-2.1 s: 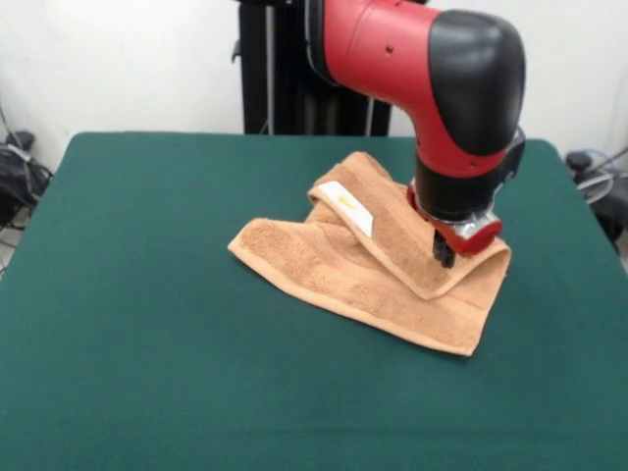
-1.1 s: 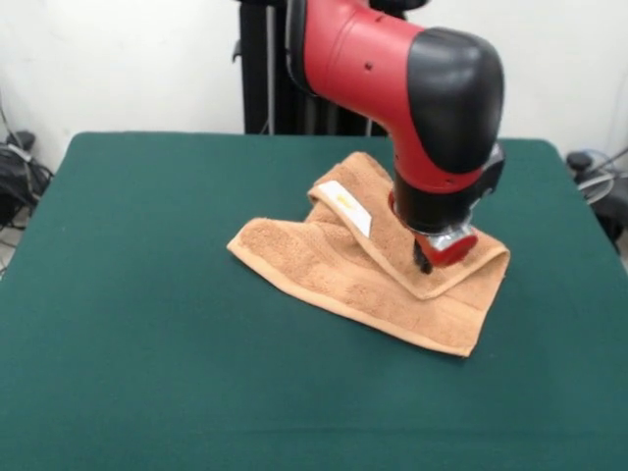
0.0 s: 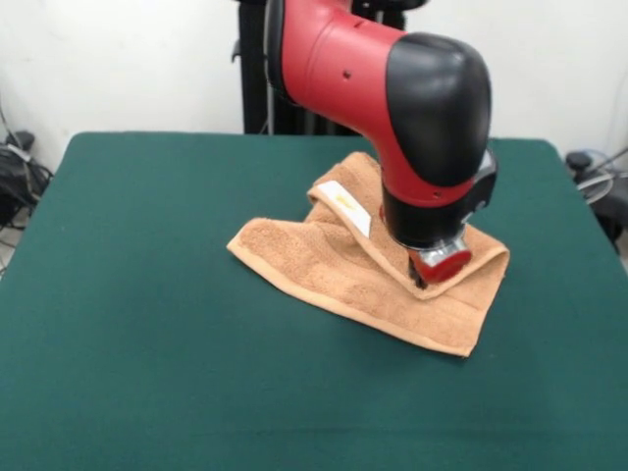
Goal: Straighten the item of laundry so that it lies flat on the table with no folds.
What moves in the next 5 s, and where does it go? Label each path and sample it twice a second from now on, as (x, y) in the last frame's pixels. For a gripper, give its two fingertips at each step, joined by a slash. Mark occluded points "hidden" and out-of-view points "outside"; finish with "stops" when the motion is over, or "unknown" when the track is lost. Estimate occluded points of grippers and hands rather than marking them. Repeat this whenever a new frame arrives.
orange towel: (384, 258) (384, 258) (384, 258) (384, 259) (385, 260) (385, 260) (385, 261) (385, 262) (385, 262) (387, 261) (403, 268)
gripper: (416, 283)/(416, 283) (422, 296)/(420, 292) (429, 311)/(410, 285) (428, 312)/(409, 286) (429, 318)/(409, 291) (429, 318)/(409, 292) (421, 311)/(421, 311) (420, 311)/(420, 311) (420, 311)/(420, 311) (427, 310)/(427, 310) (467, 304)/(467, 304)

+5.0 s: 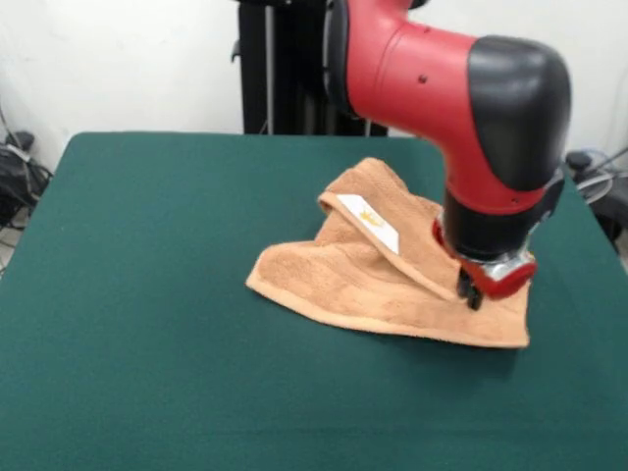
orange towel: (405, 269) (414, 269) (415, 286) (415, 286) (415, 286) (415, 286) (417, 288) (415, 288) (415, 287) (417, 287) (423, 287)
gripper: (458, 306)/(458, 306) (489, 291)/(489, 291) (479, 279)/(473, 272) (478, 291)/(458, 265) (472, 295)/(453, 270) (460, 318)/(443, 293) (458, 316)/(444, 296) (453, 307)/(452, 307) (453, 306)/(453, 306) (468, 296)/(468, 296) (489, 284)/(489, 284)

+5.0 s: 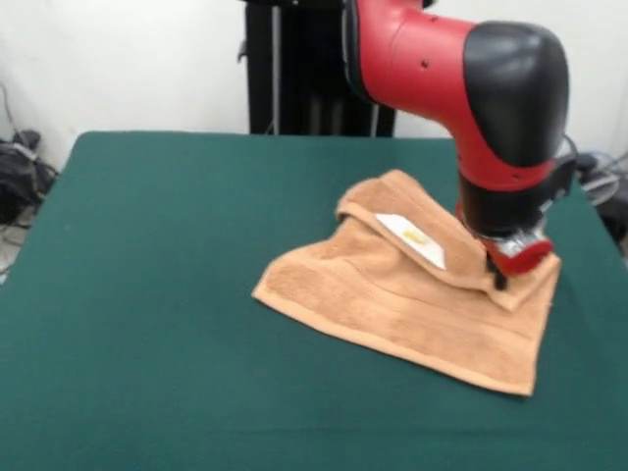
orange towel: (423, 287) (421, 285) (423, 285) (425, 283) (428, 281) (443, 278) (454, 277) (461, 277) (468, 278) (456, 288) (451, 291)
gripper: (492, 281)/(492, 281) (494, 271)/(494, 271) (504, 268)/(504, 268) (523, 258)/(523, 258) (528, 247)/(527, 247) (538, 224)/(538, 224) (548, 210)/(548, 210) (563, 209)/(562, 209) (573, 206)/(573, 205) (591, 216)/(570, 191) (594, 217)/(572, 192)

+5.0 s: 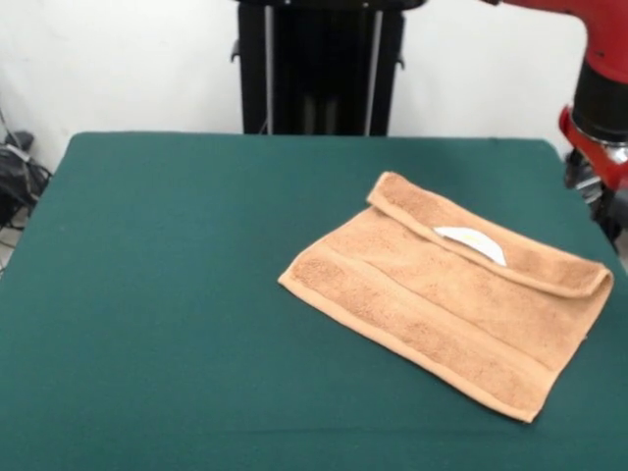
gripper: (594, 216)/(572, 191) (563, 230)/(544, 204) (477, 244)/(466, 218) (457, 273)/(447, 248) (453, 296)/(444, 271) (453, 297)/(443, 272) (453, 298)/(440, 273) (454, 298)/(437, 274) (454, 298)/(435, 275) stops

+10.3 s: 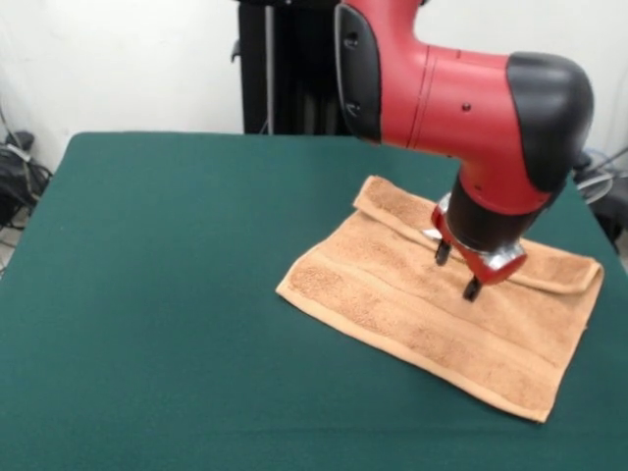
gripper: (467, 294)/(444, 268) (523, 274)/(498, 247) (547, 283)/(520, 255) (533, 320)/(510, 292) (541, 332)/(518, 302) (560, 322)/(537, 291) (601, 334)/(573, 302) (596, 342)/(570, 310) (603, 320)/(577, 289) outside/(616, 251) (626, 297)/(600, 269)

